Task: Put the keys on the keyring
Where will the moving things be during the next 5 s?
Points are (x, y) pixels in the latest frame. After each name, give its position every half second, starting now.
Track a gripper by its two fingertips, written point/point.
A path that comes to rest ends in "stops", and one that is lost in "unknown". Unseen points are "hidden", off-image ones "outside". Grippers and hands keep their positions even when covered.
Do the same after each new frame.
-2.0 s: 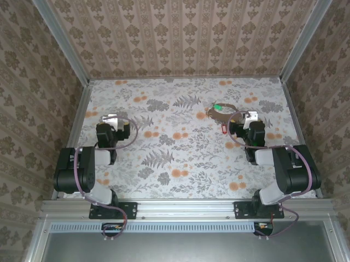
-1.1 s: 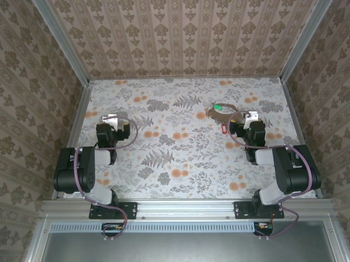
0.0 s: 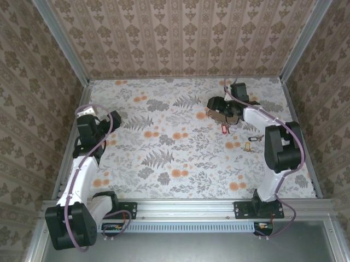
metal key organizer plate with rings: (225, 113) (225, 113) (225, 113) (213, 120) (194, 141) (193, 144) (193, 144) (193, 144) (193, 144) (195, 136) (195, 116)
key with green tag: hidden hidden hidden hidden hidden (182, 140) (181, 140) (181, 138) (180, 137) (177, 139) (174, 130)
key with red tag: (224, 129) (224, 129) (224, 129) (216, 136) (203, 155) (202, 158) (202, 158) (202, 158) (202, 158) (198, 153) (203, 138)
robot's left gripper: (98, 123)/(114, 114) (102, 125)/(118, 116) (127, 122)/(143, 119) (125, 120)/(142, 118) (135, 123)/(149, 122) (165, 135)/(175, 135) (174, 139)/(179, 139) (177, 143)/(178, 143) (177, 142)/(178, 142) (161, 135)/(172, 135) (153, 109)/(168, 111)
robot's right gripper: (209, 105)/(218, 109) (207, 106)/(217, 110) (208, 109)/(218, 112) (195, 120)/(205, 121) (178, 146)/(187, 145) (207, 133)/(215, 136) (206, 137)/(212, 139) (204, 137)/(209, 139) (202, 137)/(205, 139) (205, 128)/(207, 129) (207, 108)/(208, 108)

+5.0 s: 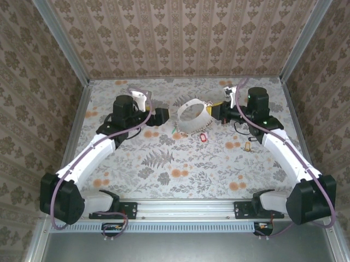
metal key organizer plate with rings: (195, 116) (189, 118) (187, 115) (186, 112) (184, 109) (186, 108) (187, 107) (187, 107) (186, 108) (185, 110) (185, 111)
key with red tag: (203, 138) (199, 139) (195, 134) (190, 128) (186, 123) (190, 124) (192, 124) (192, 125) (192, 127) (191, 129) (190, 130)
robot's left gripper: (153, 109)/(168, 111) (171, 108)/(177, 110) (183, 113)/(183, 113) (177, 105)/(177, 105) (181, 102)/(181, 102) (185, 101)/(185, 101) (185, 101)/(185, 101) (185, 101)/(185, 101) (185, 101)/(185, 101) (184, 104)/(184, 104) (184, 106)/(184, 106)
robot's right gripper: (207, 108)/(208, 108) (202, 108)/(203, 108) (201, 108)/(202, 108) (217, 102)/(224, 100) (200, 133)/(202, 130) (190, 129)/(192, 126) (190, 126)/(192, 123) (190, 125)/(193, 122) (193, 129)/(195, 127) (199, 129)/(201, 127) (195, 127)/(197, 125)

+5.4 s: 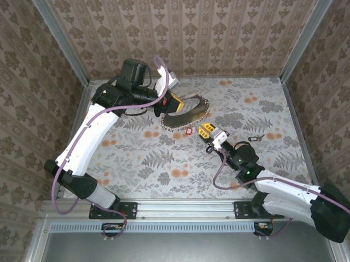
metal key organizer plate with rings: (185, 112) (185, 111) (185, 111) (185, 110) (185, 110) (184, 109) (184, 109) (182, 110) (179, 111) (177, 119) (184, 136)
key with green tag: hidden hidden hidden hidden hidden hidden hidden hidden hidden (164, 137) (173, 150)
robot's left gripper: (183, 105)/(183, 105) (183, 104)/(183, 105) (183, 104)/(183, 104) (183, 104)/(183, 104) (183, 103)/(183, 103) (182, 102)/(182, 103) (182, 102)/(182, 102) (180, 102)/(180, 102) (174, 103)/(175, 104) (170, 117)/(174, 116) (167, 134)/(173, 132)
robot's right gripper: (199, 127)/(201, 125) (186, 133)/(188, 130) (186, 128)/(189, 125) (186, 127)/(189, 124) (186, 126)/(189, 123) (187, 124)/(189, 121) (186, 122)/(188, 120) (187, 121)/(187, 121) (188, 122)/(189, 121) (189, 124)/(189, 123) (188, 130)/(188, 130)

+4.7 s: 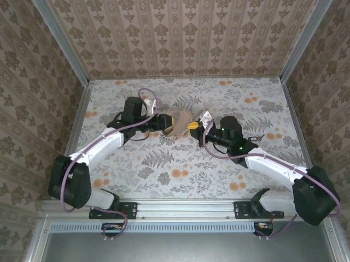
metal key organizer plate with rings: (177, 124) (189, 144) (183, 142) (186, 149) (188, 147) (186, 148) (185, 145) stops
key with green tag: (164, 137) (180, 158) (181, 162) (180, 177) (195, 166) (188, 167) (184, 168) (183, 168) (186, 167) (188, 167) (183, 166)
robot's left gripper: (169, 123)/(174, 122) (165, 136)/(172, 134) (151, 127)/(161, 126) (154, 125)/(162, 129) (169, 128)/(172, 134) (177, 133)/(179, 138) (180, 136)/(181, 140) (182, 135)/(183, 139) (183, 137)/(184, 139) stops
robot's right gripper: (188, 126)/(188, 126) (190, 134)/(190, 134) (182, 140)/(182, 140) (185, 145)/(185, 144) (188, 143)/(188, 142) (187, 142)/(187, 141) (187, 140)/(187, 139) (185, 138)/(185, 138) (185, 138)/(185, 138) (185, 139)/(186, 137) (188, 141)/(188, 138)

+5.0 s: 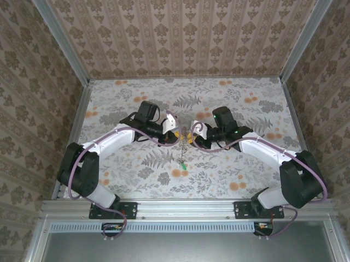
key with green tag: (183, 166) (180, 168) (183, 169) (185, 160) (180, 161) (180, 160) (178, 159) (177, 157) (177, 157) (179, 158) (182, 159)
robot's left gripper: (182, 139)/(182, 139) (182, 139)/(182, 139) (181, 138)/(181, 138) (179, 131)/(179, 135) (180, 130)/(180, 134) (178, 128)/(178, 133) (178, 129)/(179, 133) (181, 128)/(182, 132) (181, 127)/(181, 131) (180, 128)/(181, 132) (182, 132)/(182, 132)
robot's right gripper: (188, 141)/(188, 138) (184, 138)/(185, 135) (184, 137)/(184, 136) (185, 132)/(185, 132) stops

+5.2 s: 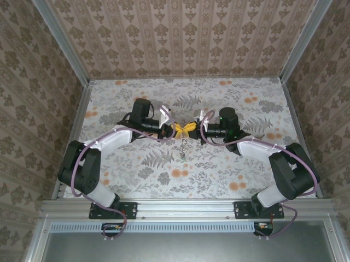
key with green tag: (183, 159) (182, 151) (181, 160) (183, 158) (185, 156) (185, 158) (185, 160) stops
key with yellow tag: hidden hidden (247, 147) (247, 147) (247, 147) hidden hidden hidden hidden hidden (217, 137)
robot's right gripper: (183, 130)/(183, 130) (198, 120)/(202, 116) (247, 126)/(251, 128) (245, 145)/(250, 148) (243, 147)/(246, 149) (243, 148)/(246, 150) (244, 149)/(246, 149) (244, 148)/(245, 148) (244, 148)/(245, 148) (235, 137)/(236, 137) (213, 135)/(213, 135)

